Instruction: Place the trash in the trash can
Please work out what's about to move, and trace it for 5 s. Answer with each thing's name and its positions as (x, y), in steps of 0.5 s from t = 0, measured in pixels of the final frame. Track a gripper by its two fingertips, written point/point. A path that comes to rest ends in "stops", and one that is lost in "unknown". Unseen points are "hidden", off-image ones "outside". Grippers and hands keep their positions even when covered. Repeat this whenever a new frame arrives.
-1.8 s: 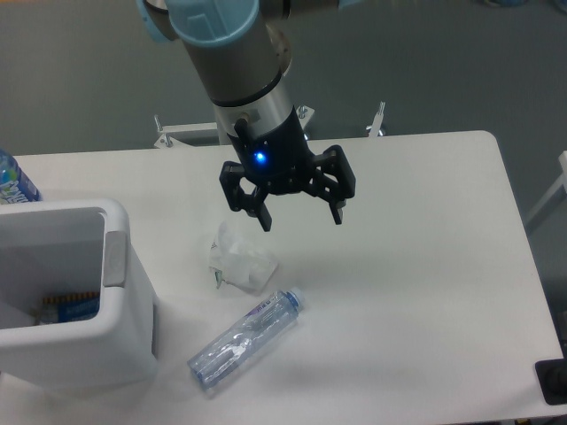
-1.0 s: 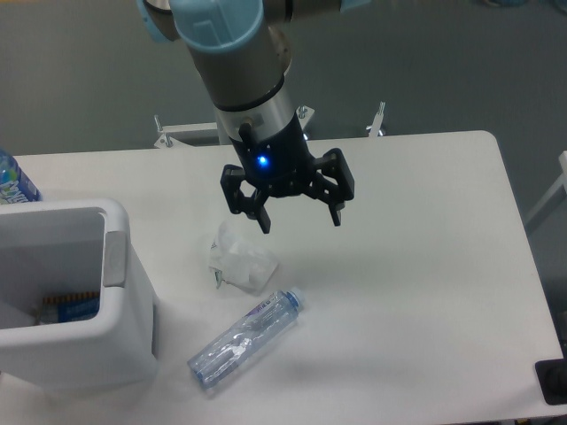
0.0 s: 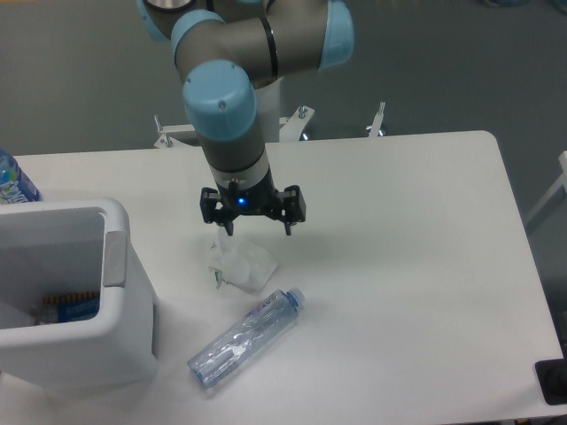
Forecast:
crumpled white plastic wrapper: (241, 261) (241, 261) (241, 261) (241, 261) (250, 256) (256, 254) (254, 258) (206, 260) (108, 252) (69, 277) (76, 301)
gripper: (287, 229)/(234, 229) (275, 237)/(226, 236) (272, 253)/(225, 256) (259, 261)/(234, 262) (248, 259)/(244, 260) (243, 235)/(241, 234) (253, 240)/(248, 239) (232, 234)/(226, 234) (120, 221)/(114, 219) (29, 219)/(9, 211) (56, 241)/outside

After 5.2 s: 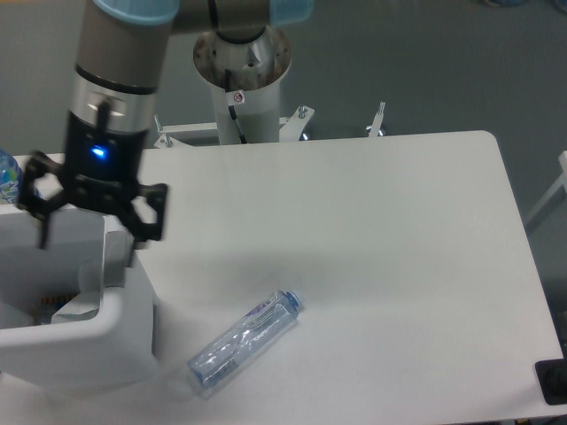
gripper: (119, 259)/(41, 241) (254, 282)/(181, 286) (304, 277)/(236, 280) (300, 318)/(244, 298) (289, 337)/(242, 311) (264, 343)/(221, 315) (262, 346)/(221, 320) (264, 353)/(223, 327) (261, 361)/(222, 334) (257, 362)/(221, 337) (255, 360)/(224, 339)

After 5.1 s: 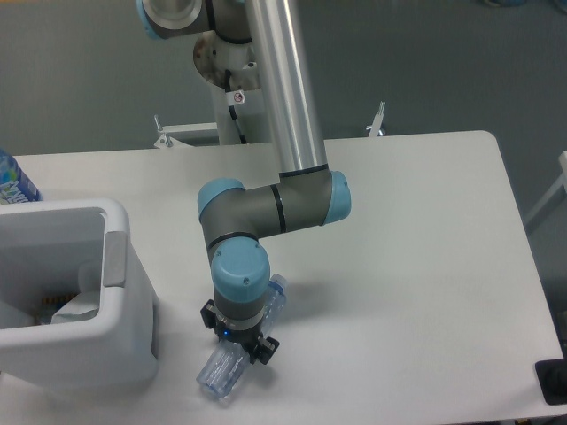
clear plastic bottle: (243, 339) (242, 339) (249, 342) (271, 351) (278, 346) (189, 310) (100, 294) (34, 289) (20, 294) (26, 301) (64, 312)
gripper: (254, 359)/(225, 340) (252, 358)/(227, 342) (253, 361)/(228, 344) (295, 373)/(262, 361) (315, 371)/(269, 366) (216, 327)/(163, 319) (119, 300)/(66, 288) (46, 316)/(0, 299) (28, 329)/outside (27, 318)/outside (46, 311)/outside

